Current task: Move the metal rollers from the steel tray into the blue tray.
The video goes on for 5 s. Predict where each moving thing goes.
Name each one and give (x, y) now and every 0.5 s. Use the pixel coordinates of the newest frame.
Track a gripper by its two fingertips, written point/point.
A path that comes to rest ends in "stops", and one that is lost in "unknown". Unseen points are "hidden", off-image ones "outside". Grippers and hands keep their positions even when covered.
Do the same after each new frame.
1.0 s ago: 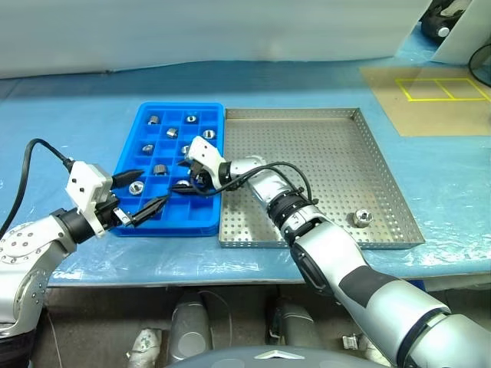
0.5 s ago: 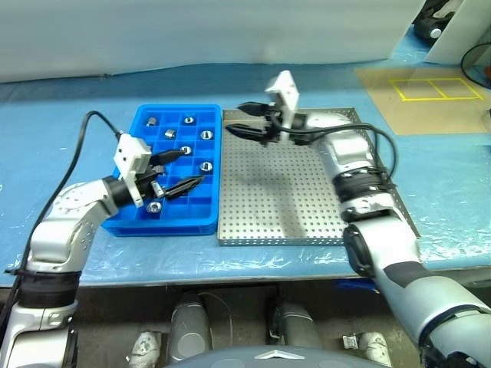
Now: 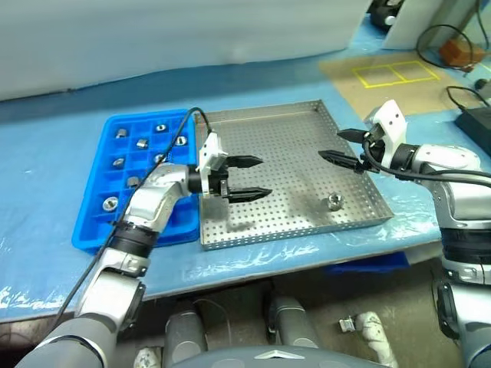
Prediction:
shiny metal roller: (335, 202) (326, 201) (331, 201) (335, 197) (332, 191) (275, 165) (217, 179) (203, 192) (203, 211) (205, 209) (188, 215)
left gripper: (263, 161)/(272, 191) (276, 168)/(282, 199) (265, 173)/(272, 203) (263, 173)/(271, 203) (256, 169)/(264, 200) (213, 159)/(226, 186) (177, 184)/(195, 213) (159, 195)/(180, 225) (170, 185)/(189, 215) (196, 152)/(213, 180) (228, 152)/(242, 175)
right gripper: (337, 133)/(318, 153) (328, 173)/(310, 191) (335, 178)/(317, 193) (335, 184)/(322, 195) (329, 183)/(319, 193) (270, 156)/(263, 170) (207, 173)/(206, 189) (194, 186)/(196, 202) (199, 181)/(197, 208) (247, 131)/(236, 157) (305, 137)/(284, 154)

